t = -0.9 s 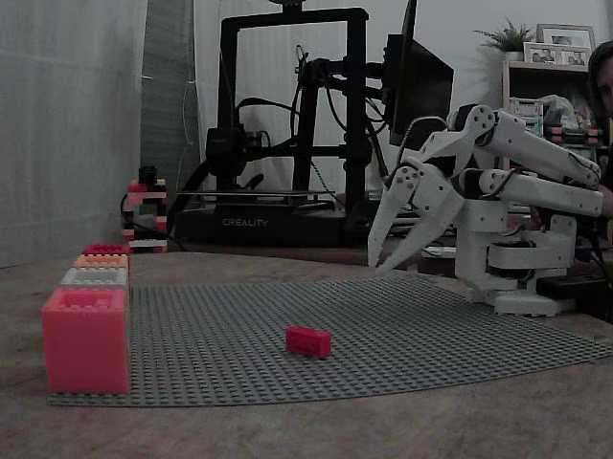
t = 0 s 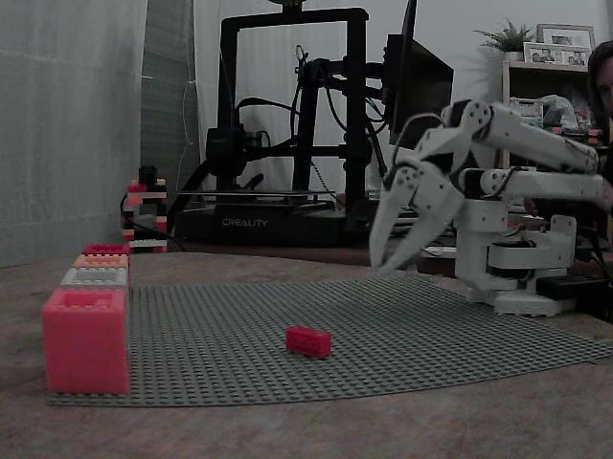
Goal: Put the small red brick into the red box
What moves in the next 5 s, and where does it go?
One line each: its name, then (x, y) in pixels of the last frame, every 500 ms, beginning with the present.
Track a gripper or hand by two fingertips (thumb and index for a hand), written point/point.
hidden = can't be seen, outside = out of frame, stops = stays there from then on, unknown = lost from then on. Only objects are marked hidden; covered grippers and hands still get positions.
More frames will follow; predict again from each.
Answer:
small red brick: (308, 342) (308, 342) (308, 342) (308, 342) (306, 342) (300, 343) (249, 307) (183, 234) (144, 196) (125, 215) hidden
human hand: (598, 185)/(594, 177) (581, 156)/(578, 151) (571, 145)/(562, 143) (568, 146)/(558, 145) (566, 147)/(556, 146) (565, 147)/(555, 146) (564, 147)/(553, 146) (557, 146)/(546, 147) (547, 148)/(536, 150) (542, 151)/(532, 153) (541, 151)/(532, 154)
gripper: (379, 272)/(379, 272) (369, 245)/(354, 236) (339, 300)/(315, 299) (329, 335)/(303, 336) (321, 351)/(295, 353) (314, 354)/(289, 355) (301, 350)/(295, 350) (152, 208)/(146, 203) (150, 203)/(146, 199) (125, 222)/(121, 217) (110, 228)/(105, 220)

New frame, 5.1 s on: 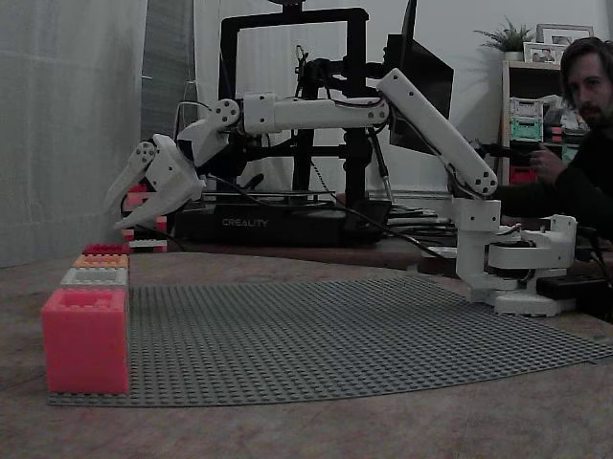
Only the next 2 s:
human hand: (541, 151)/(532, 154) (571, 145)/(560, 148) (597, 165)/(588, 167) (602, 186)/(596, 188) (603, 191)/(599, 188)
gripper: (111, 228)/(105, 220) (146, 194)/(146, 194) (322, 246)/(322, 246) (373, 263)/(373, 263) (379, 273)/(379, 273)

